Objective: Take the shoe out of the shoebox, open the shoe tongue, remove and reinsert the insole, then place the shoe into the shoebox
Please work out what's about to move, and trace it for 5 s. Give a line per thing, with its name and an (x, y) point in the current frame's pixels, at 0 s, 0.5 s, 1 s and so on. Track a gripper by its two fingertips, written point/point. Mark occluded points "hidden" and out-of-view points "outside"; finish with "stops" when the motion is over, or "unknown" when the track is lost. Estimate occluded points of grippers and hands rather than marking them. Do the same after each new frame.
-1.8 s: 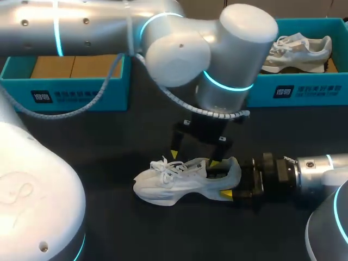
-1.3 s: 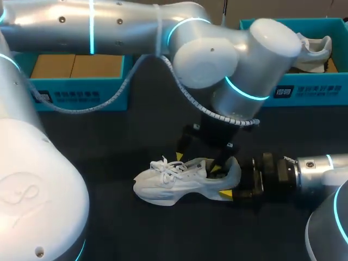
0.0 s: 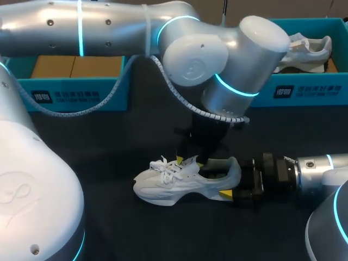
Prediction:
robot's left gripper: (180, 163)/(192, 167) (188, 164)/(190, 164) (179, 164)/(181, 164) (164, 168)/(165, 168) (153, 174)/(154, 174) (145, 180)/(148, 180) (133, 171)/(154, 170) (144, 151)/(159, 154) (168, 141)/(169, 141) (173, 135)/(173, 135) (185, 141)/(185, 142)

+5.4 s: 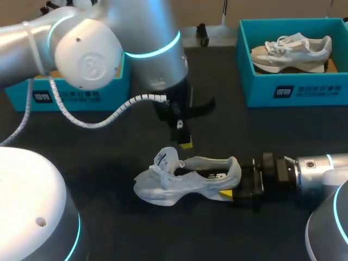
robot's left gripper: (188, 146)/(188, 147) (195, 150)/(195, 150) (204, 166)/(204, 167) (210, 169)/(210, 169) (209, 170)/(209, 171) (206, 174)/(206, 174) (200, 175)/(200, 175) (193, 181)/(193, 182) (194, 187)/(194, 187) (192, 187)/(192, 188) (192, 183)/(192, 190)

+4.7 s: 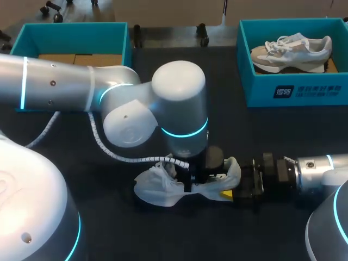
robot's left gripper: (192, 185)/(192, 190) (192, 182)/(192, 189) (190, 179)/(191, 184) (193, 179)/(193, 180) (193, 177)/(193, 178) (194, 176)/(194, 177) (192, 172)/(192, 173) (190, 170)/(190, 171) (188, 169)/(188, 170) (187, 168)/(187, 168) (186, 167)/(186, 167)

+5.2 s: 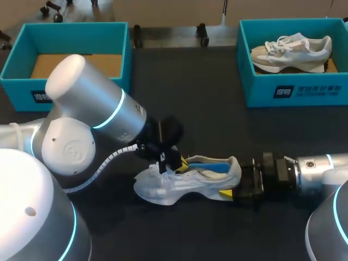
robot's left gripper: (185, 167)/(185, 168) (191, 159)/(193, 167) (202, 158)/(203, 166) (208, 158)/(208, 159) (205, 156)/(206, 162) (205, 156)/(206, 170) (210, 160)/(211, 173) (211, 163)/(211, 165) (208, 161)/(209, 163) (212, 155)/(212, 156) (219, 153)/(223, 162)

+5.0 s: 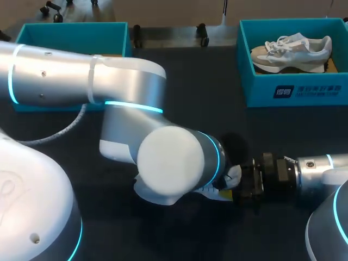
blue and black insole: hidden hidden (194, 172) (195, 172) (195, 171) (196, 170) (197, 167) (209, 158) (226, 146) (238, 133) (244, 122)
robot's left gripper: (219, 153)/(223, 162) (213, 158)/(218, 172) (207, 161)/(212, 175) (207, 161)/(212, 174) (207, 158)/(213, 172) (209, 156)/(213, 169) (212, 161)/(213, 163) (223, 152)/(224, 154) (245, 133)/(246, 135) (258, 117)/(259, 119) (255, 117)/(256, 119)

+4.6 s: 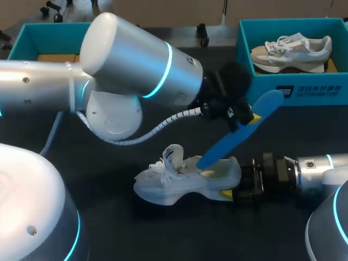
blue and black insole: (240, 130) (245, 120) (250, 109) (254, 98) (254, 94) (251, 80) (243, 72) (230, 70) (220, 70) (216, 70) (216, 70)
robot's left gripper: (257, 117)/(257, 119) (256, 116)/(257, 117) (273, 95)/(274, 96) (267, 80)/(267, 81) (265, 73)/(266, 74) (263, 55)/(263, 56) (252, 46)/(253, 47) (237, 48)/(237, 49) (225, 48)/(225, 49) stops
robot's right gripper: (219, 192)/(220, 171) (219, 192)/(220, 171) (219, 192)/(220, 171) (219, 192)/(220, 171) (219, 192)/(220, 171) (219, 192)/(220, 171) (219, 192)/(220, 171) (219, 192)/(220, 171) (219, 192)/(220, 171) (220, 192)/(221, 169) (233, 186)/(235, 162)

